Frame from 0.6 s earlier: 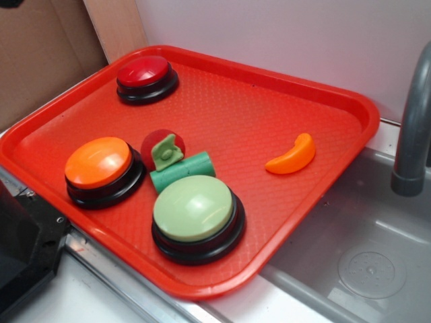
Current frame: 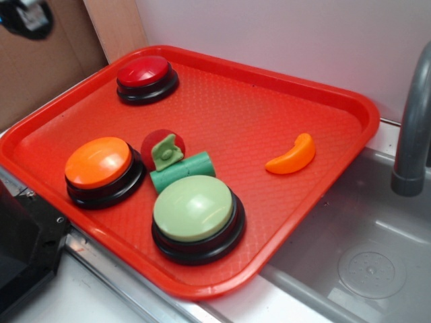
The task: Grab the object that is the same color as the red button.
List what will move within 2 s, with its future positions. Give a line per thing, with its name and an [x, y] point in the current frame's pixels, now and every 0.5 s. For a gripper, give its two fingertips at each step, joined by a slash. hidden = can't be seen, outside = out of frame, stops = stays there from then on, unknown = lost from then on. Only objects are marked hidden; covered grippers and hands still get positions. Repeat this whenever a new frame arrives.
red plush strawberry: [163, 150] [164, 150] [166, 150] [155, 140] [136, 124]
green cylinder: [182, 173] [182, 173] [181, 179] [181, 184] [181, 184]
light green button: [198, 220] [198, 220] [199, 226] [199, 231] [199, 231]
robot's right gripper: [1, 26]/[34, 37] [104, 100]/[137, 116] [160, 143]/[192, 161] [155, 158]/[179, 172] [142, 129]/[163, 140]

